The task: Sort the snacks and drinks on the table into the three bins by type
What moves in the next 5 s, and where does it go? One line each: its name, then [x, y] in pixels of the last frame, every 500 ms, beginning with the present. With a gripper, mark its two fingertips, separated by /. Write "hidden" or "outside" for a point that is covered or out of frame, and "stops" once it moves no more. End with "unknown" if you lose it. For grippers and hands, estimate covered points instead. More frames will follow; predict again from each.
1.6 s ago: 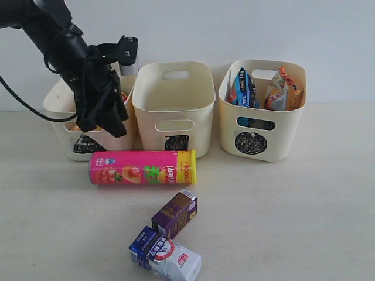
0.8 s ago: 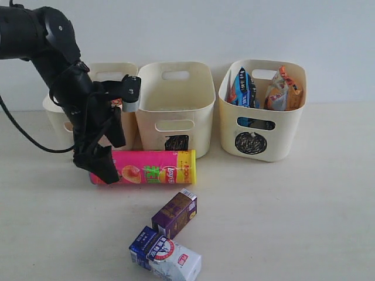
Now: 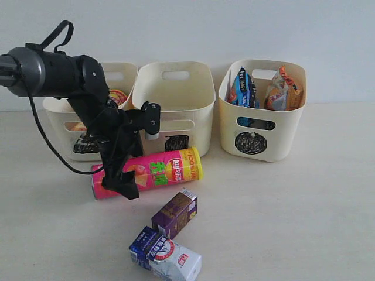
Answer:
pink Lay's chip can: [147, 173] [143, 170] [139, 166] [136, 140] [134, 99] [113, 50] [92, 46] [83, 59] [92, 77] [101, 96] [106, 103]
robot's left gripper: [141, 158]/[137, 198] [141, 169]/[140, 195] [135, 166]/[132, 192] [131, 162]/[124, 189] [133, 116]/[130, 146] [101, 52]/[121, 73] [68, 42]/[96, 51] [73, 68]/[99, 76] [78, 80]/[104, 86] [77, 80]/[105, 87] [74, 76]/[103, 84]

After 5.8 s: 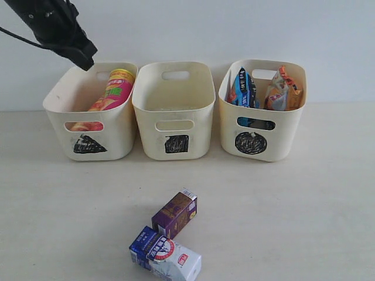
purple drink carton: [175, 214] [175, 214] [175, 214] [175, 214] [175, 214] [175, 214] [173, 211] [173, 193] [177, 70] [174, 81] [177, 113]
robot's left gripper: [88, 65]/[89, 66] [111, 115]/[112, 116] [139, 187]/[140, 189] [161, 195]/[167, 202] [160, 200]/[197, 237] [166, 197]/[201, 233] [176, 211]/[185, 222] [177, 191]/[187, 202] [179, 69]/[189, 79] [172, 77]/[182, 84] [168, 78]/[192, 96]

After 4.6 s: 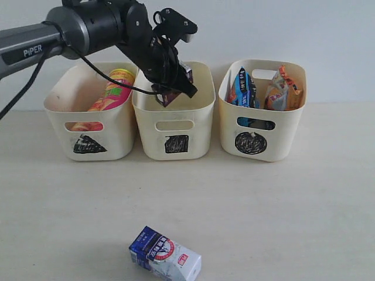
purple drink carton: [173, 84] [178, 120] [178, 129] stops
robot's left gripper: [174, 81]/[183, 88] [166, 81]/[190, 99] [160, 75]/[161, 76] [166, 101]/[166, 102] [165, 162]/[164, 164] [164, 218]/[163, 221] [170, 226]/[169, 228] [172, 255]/[170, 258] [183, 230]/outside [188, 236]/outside [184, 243]/outside

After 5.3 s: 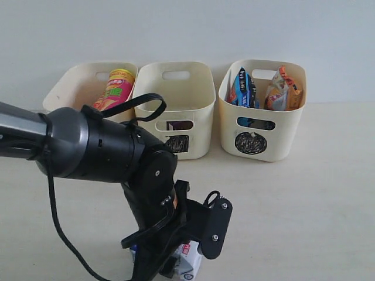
blue and white milk carton: [166, 255] [191, 133] [173, 71] [176, 108] [178, 123] stops
robot's left gripper: [182, 248]/[171, 277] [198, 132]/[213, 154] [172, 49]/[192, 61] [163, 60]/[193, 77] [156, 71]/[159, 73] [121, 78]/[123, 79] [79, 87]/[81, 88] [18, 98]/[21, 100] [16, 124]/[18, 126] outside outside

